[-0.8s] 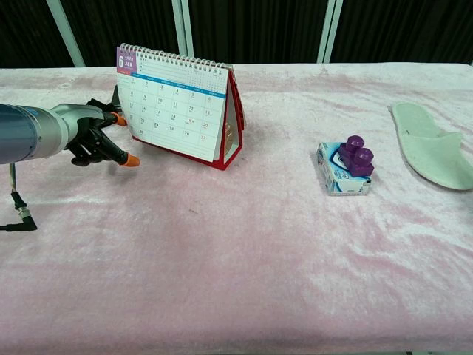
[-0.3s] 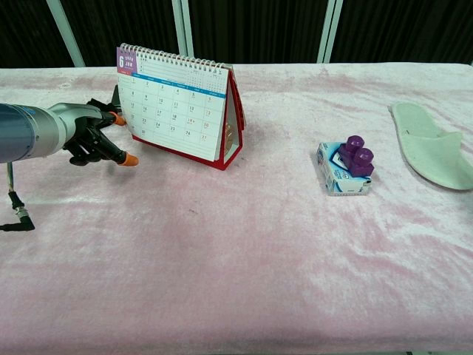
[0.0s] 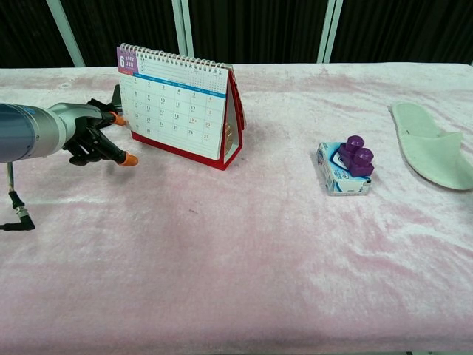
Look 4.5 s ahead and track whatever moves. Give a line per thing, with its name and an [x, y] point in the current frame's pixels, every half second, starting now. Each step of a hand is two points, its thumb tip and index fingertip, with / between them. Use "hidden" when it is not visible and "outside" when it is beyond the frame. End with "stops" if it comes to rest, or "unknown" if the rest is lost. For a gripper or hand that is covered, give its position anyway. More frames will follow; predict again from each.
June calendar page: [174, 103] [174, 103] [174, 103] [174, 104] [171, 77] [169, 45] [173, 21] [186, 19] [192, 54] [191, 71]
five-fingered robot hand: [137, 161]/[125, 123] [137, 160]/[125, 123] [144, 164]/[132, 125] [158, 167]/[145, 125] [174, 159]/[167, 109] [187, 127]/[193, 65] [191, 92]/[212, 9] [186, 99]/[217, 11] [178, 104]/[214, 35] [176, 102]/[209, 35]

